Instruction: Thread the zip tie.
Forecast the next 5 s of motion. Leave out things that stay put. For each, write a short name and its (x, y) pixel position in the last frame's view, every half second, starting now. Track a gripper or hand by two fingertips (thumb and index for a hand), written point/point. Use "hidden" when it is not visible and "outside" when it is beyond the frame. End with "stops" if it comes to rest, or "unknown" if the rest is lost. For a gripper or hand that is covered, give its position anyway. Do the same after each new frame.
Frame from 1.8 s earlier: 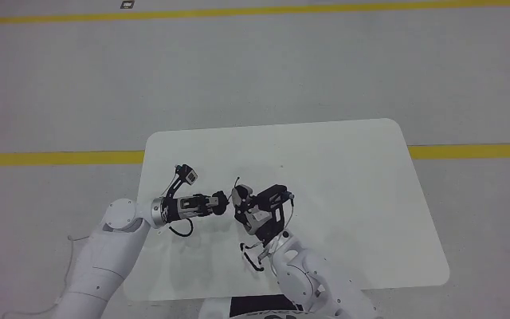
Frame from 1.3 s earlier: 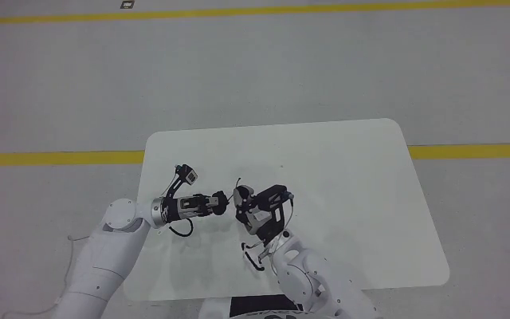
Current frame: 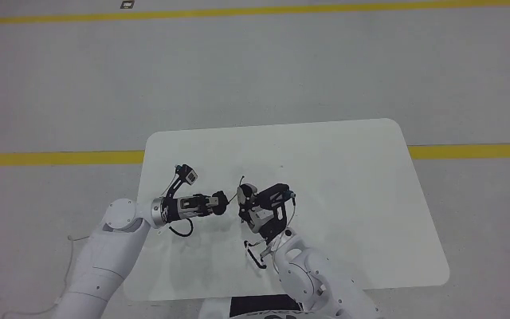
black zip tie: (237, 191) (235, 192) (231, 193) (231, 194) (231, 195) (231, 196) (231, 197) (230, 199) (228, 203) (226, 200) (222, 194)
robot's right gripper: (237, 188)/(237, 188) (234, 190)/(234, 190) (230, 192)/(230, 192) (231, 192)/(232, 192) (230, 195)/(230, 194) (230, 195)/(230, 195) (228, 196)/(229, 196) (228, 196)/(230, 195) (220, 207)/(254, 188) (219, 215)/(249, 195) (237, 210)/(244, 207)

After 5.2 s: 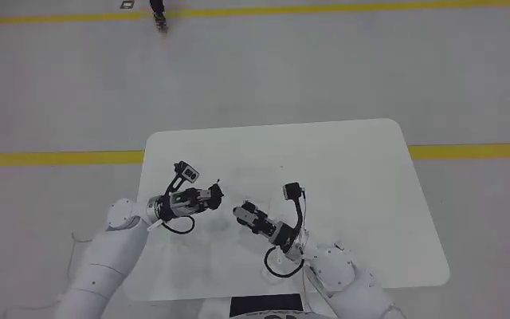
black zip tie: (219, 191) (218, 183) (218, 180) (218, 178) (219, 177) (222, 182) (222, 183) (222, 183) (222, 183) (222, 183) (225, 186)
robot's right gripper: (236, 211)/(240, 211) (241, 205)/(234, 214) (250, 198)/(230, 216) (255, 195)/(230, 215) (255, 195)/(230, 215) (255, 193)/(230, 214) (252, 194)/(228, 214) (235, 199)/(228, 206) (233, 198)/(226, 205) (231, 196)/(226, 201) (232, 194)/(228, 198)

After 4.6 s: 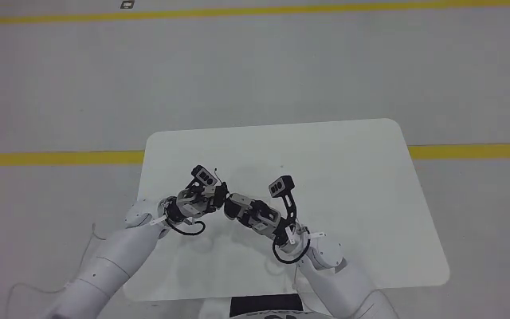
black zip tie: (222, 183) (226, 187) (229, 191) (235, 193) (240, 193) (242, 192) (244, 190) (245, 190) stops
robot's right gripper: (232, 195)/(226, 200) (231, 196)/(230, 197) (232, 196)/(231, 196) (236, 195)/(235, 195) (239, 194)/(239, 194) (244, 192)/(243, 192) (246, 191)/(246, 191) (248, 190)/(248, 190) (250, 189)/(250, 189) (251, 188)/(251, 188) (254, 186)/(253, 186)

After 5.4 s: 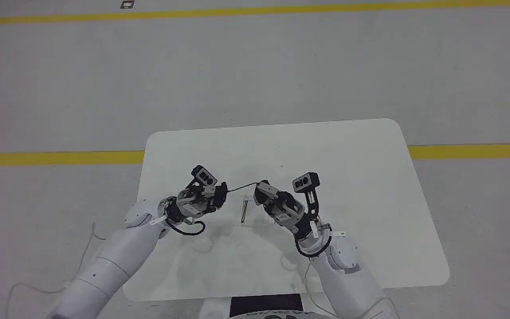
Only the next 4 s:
robot's left gripper: (227, 190)/(227, 190) (227, 190)/(227, 190) (227, 190)/(227, 190) (227, 190)/(227, 190) (227, 190)/(227, 190) (227, 190)/(227, 190) (225, 190)/(225, 190) (223, 190)/(223, 189) (219, 178)/(219, 178)
robot's right gripper: (258, 184)/(257, 184) (263, 181)/(263, 181) (273, 177)/(272, 177) (287, 185)/(286, 185) (316, 177)/(282, 191) (324, 175)/(299, 187) stops

